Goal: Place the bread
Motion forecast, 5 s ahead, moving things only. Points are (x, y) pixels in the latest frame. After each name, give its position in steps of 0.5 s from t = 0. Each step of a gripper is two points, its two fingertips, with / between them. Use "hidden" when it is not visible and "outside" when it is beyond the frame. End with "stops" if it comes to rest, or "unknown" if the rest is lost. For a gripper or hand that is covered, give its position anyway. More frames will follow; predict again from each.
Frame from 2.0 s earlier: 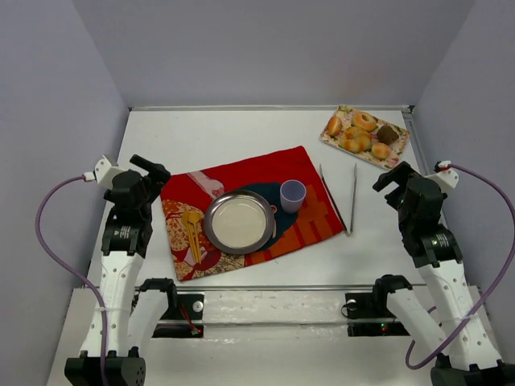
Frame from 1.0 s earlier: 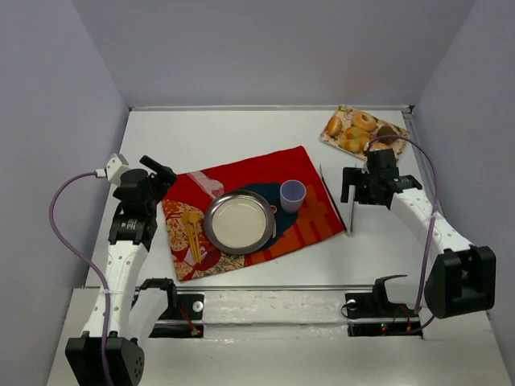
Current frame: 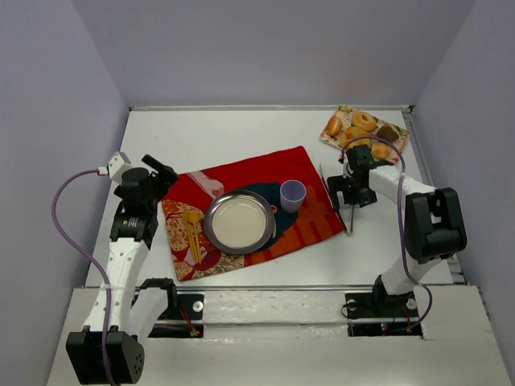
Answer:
metal tongs: (344, 198) (349, 189) (360, 169) (378, 151) (392, 151) (390, 153) (387, 157) (388, 152) (393, 145) (374, 134) (269, 192)
small round golden bun: (381, 150) (381, 150) hidden hidden (381, 150) (381, 150) (381, 149) (381, 147) (386, 138) (365, 118) (231, 185)
robot's right gripper: (335, 210)/(359, 206) (341, 205)/(355, 203) (348, 183)/(357, 183) (365, 161)/(375, 162) (383, 163)/(395, 166) (382, 165)/(397, 169) (380, 163)/(395, 167) (382, 163)/(392, 166) (394, 150)/(403, 153) (368, 138)/(378, 139) (271, 197)/(276, 190)

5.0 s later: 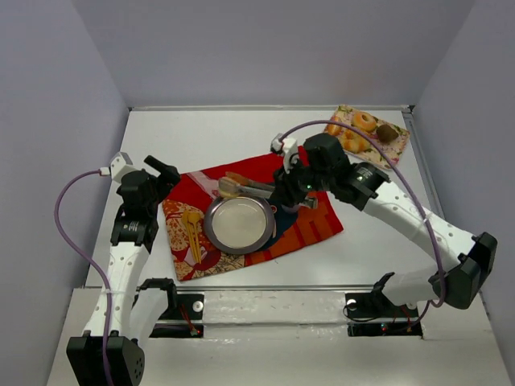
metal tongs: (268, 192) (262, 214) (264, 210) (315, 147) (379, 135) (391, 138) (393, 139) (394, 140) (394, 139) (378, 98) (272, 168)
small round golden bun: (229, 186) (234, 211) stops
dark brown croissant: (387, 134) (387, 134) (387, 134) hidden hidden hidden hidden hidden hidden (353, 67) (229, 153)
robot's right gripper: (270, 198)/(275, 191) (263, 222)/(269, 215) (262, 222)/(273, 211) (295, 153)/(307, 148) (379, 130)/(390, 128) (389, 141)/(403, 134) (391, 147)/(406, 139) (389, 145)/(404, 137) (391, 143)/(398, 139) (372, 104)/(382, 99) (273, 175)/(278, 167)

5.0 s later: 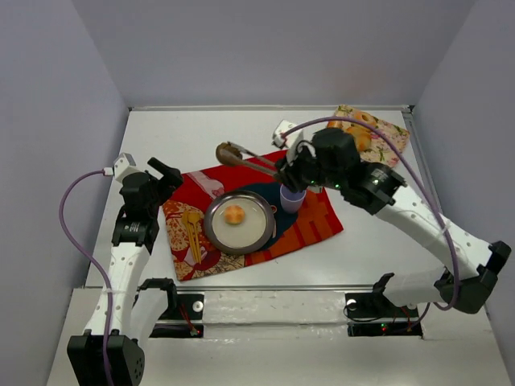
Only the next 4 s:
metal tongs: (271, 169) (278, 211) (280, 229) (280, 234) (289, 202) (337, 152) (348, 172) (343, 189) (342, 189)
dark brown croissant: (229, 154) (253, 195) (255, 216) (253, 223) stops
robot's right gripper: (273, 175)/(278, 168) (277, 214)/(284, 209) (278, 241)/(289, 230) (277, 245)/(289, 234) (271, 213)/(282, 205) (342, 147)/(353, 148) (344, 182)/(354, 182) (337, 190)/(362, 191) (352, 168)/(379, 173)

